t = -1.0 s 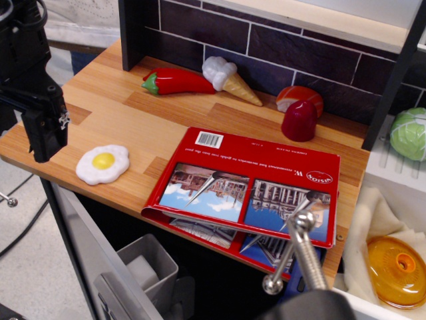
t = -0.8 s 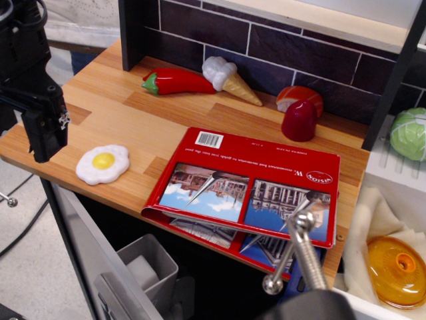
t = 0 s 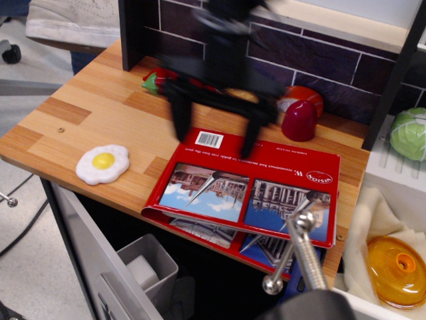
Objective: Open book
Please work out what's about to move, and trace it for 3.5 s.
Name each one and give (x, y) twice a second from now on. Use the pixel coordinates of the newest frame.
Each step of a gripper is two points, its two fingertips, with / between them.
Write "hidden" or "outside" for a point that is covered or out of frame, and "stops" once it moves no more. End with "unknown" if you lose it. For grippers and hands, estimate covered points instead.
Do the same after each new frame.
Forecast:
red spiral-bound book: (245, 195) (245, 195) (245, 195) (244, 194) (242, 189) (220, 181) (166, 157) (168, 175)
black robot gripper: (181, 140)/(245, 157) (263, 168)/(319, 191) (304, 187)/(351, 212) (297, 182)/(344, 210) (278, 142)/(329, 172) (155, 67)/(207, 104) (7, 32)/(65, 67) (0, 0)/(19, 32)

